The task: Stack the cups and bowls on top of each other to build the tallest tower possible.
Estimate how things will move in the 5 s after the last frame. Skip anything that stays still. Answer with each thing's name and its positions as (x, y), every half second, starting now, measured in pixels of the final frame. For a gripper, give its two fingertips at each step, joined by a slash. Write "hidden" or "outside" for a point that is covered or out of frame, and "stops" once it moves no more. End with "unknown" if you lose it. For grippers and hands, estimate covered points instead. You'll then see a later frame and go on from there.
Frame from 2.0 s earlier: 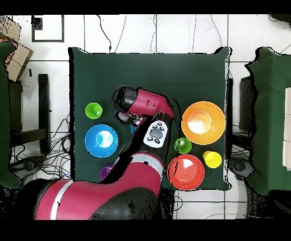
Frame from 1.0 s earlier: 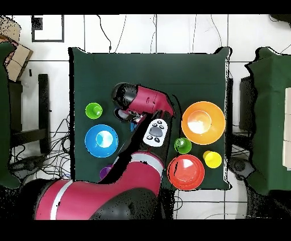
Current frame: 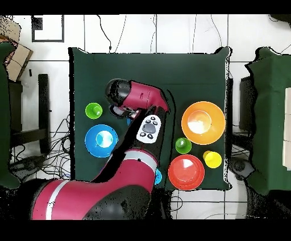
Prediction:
large blue cup: (139, 121) (138, 120) (138, 120) (137, 117) (138, 115) (139, 113) (140, 113) (141, 112) (141, 110) stops
gripper: (132, 115)/(132, 115) (131, 115)/(131, 115) (132, 114)/(132, 114) (131, 111)/(131, 111) (131, 108)/(131, 108) (133, 107)/(133, 107) (134, 108)/(134, 108) (134, 107)/(134, 107) (134, 103)/(134, 103) stops

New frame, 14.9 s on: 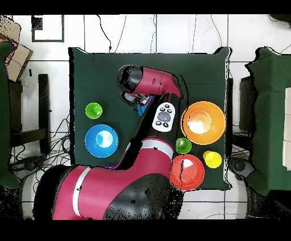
gripper: (142, 101)/(142, 101) (144, 102)/(144, 102) (144, 102)/(144, 102) (141, 100)/(148, 104) (141, 100)/(148, 104) (141, 100)/(148, 104) (139, 99)/(146, 104) (138, 97)/(145, 103) (135, 96)/(142, 102) (129, 98)/(136, 103) (123, 101)/(130, 106)

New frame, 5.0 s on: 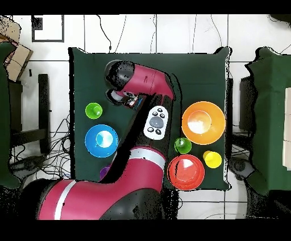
gripper: (123, 101)/(131, 106) (116, 103)/(124, 108) (108, 107)/(114, 112) (106, 107)/(112, 113) (102, 106)/(108, 112) (91, 114)/(98, 121) (83, 123)/(90, 129) (85, 127)/(91, 133) (92, 129)/(98, 135) (96, 131)/(102, 138) (100, 130)/(105, 137)

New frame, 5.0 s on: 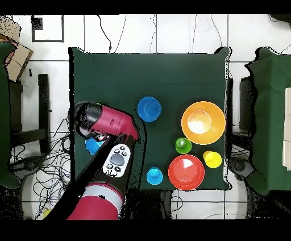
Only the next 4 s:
gripper: (99, 130)/(105, 137) (105, 128)/(110, 135) (108, 130)/(113, 137) (110, 133)/(115, 140) (114, 133)/(119, 140) (114, 131)/(119, 138) (115, 132)/(119, 139) (115, 135)/(120, 142) (116, 136)/(121, 143)

